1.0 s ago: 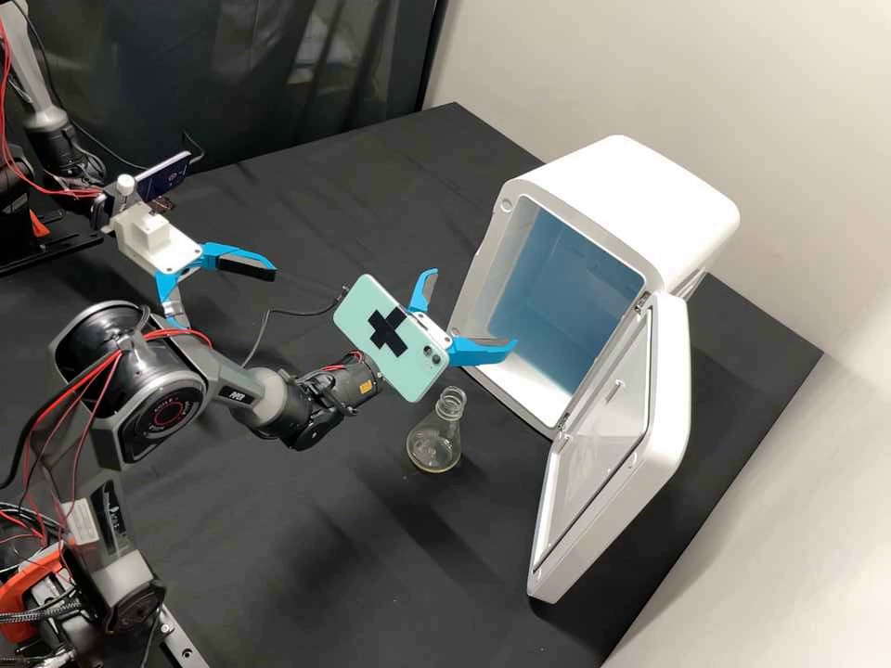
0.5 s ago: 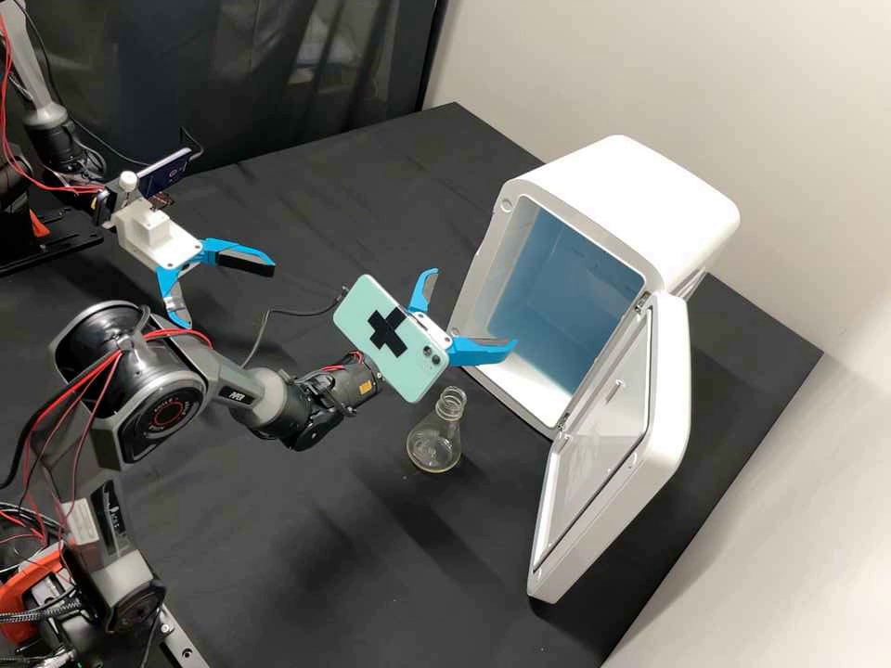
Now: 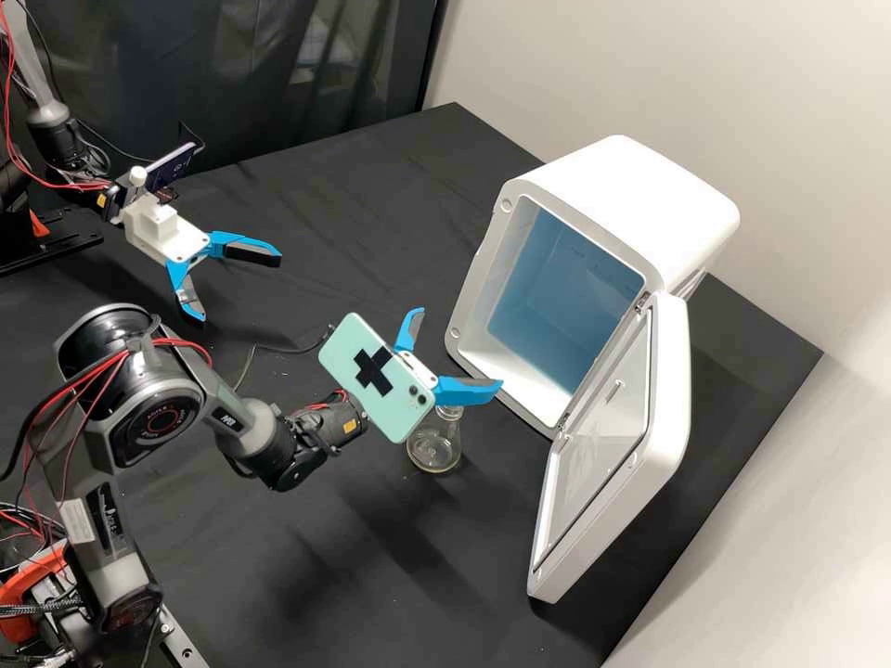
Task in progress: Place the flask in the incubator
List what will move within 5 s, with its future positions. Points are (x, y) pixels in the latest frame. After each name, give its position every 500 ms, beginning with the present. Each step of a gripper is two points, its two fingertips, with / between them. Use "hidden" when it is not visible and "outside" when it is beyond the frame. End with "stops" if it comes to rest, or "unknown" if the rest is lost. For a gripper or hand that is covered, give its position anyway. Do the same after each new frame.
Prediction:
clear glass conical flask: (437, 433) (437, 433) (437, 433) (446, 436) (456, 439) (459, 441) (460, 441) (462, 442) (467, 436) (490, 387) (514, 338)
robot's right gripper: (493, 388)/(432, 327) (479, 439)/(424, 376) (513, 470)/(465, 404) (511, 462)/(480, 418) (504, 462)/(474, 419) (497, 460)/(466, 418) (497, 453)/(467, 409) (547, 355)/(517, 314) (563, 357)/(535, 321) (591, 364)/(563, 330) (593, 378)/(565, 345)

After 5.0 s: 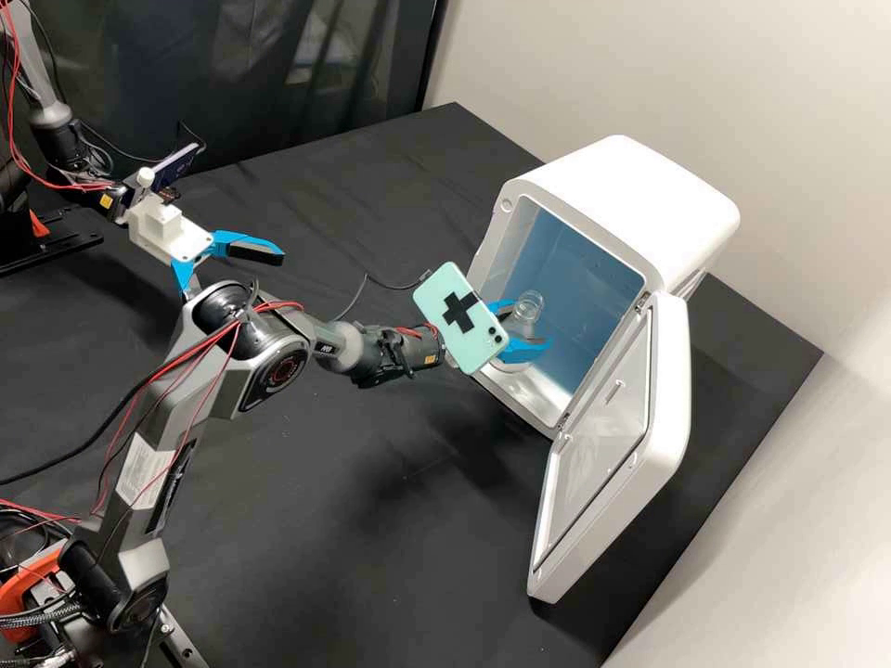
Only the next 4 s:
clear glass conical flask: (515, 335) (533, 338) (550, 341) (558, 352) (559, 360) (560, 362) (559, 361) (552, 358) (543, 352)
robot's right gripper: (548, 353)/(518, 313) (564, 359)/(536, 323) (591, 366)/(563, 332) (593, 378)/(565, 345) (592, 378)/(564, 344) (581, 374)/(554, 338) (580, 376)/(539, 322) (576, 381)/(535, 328) (572, 381)/(529, 328)

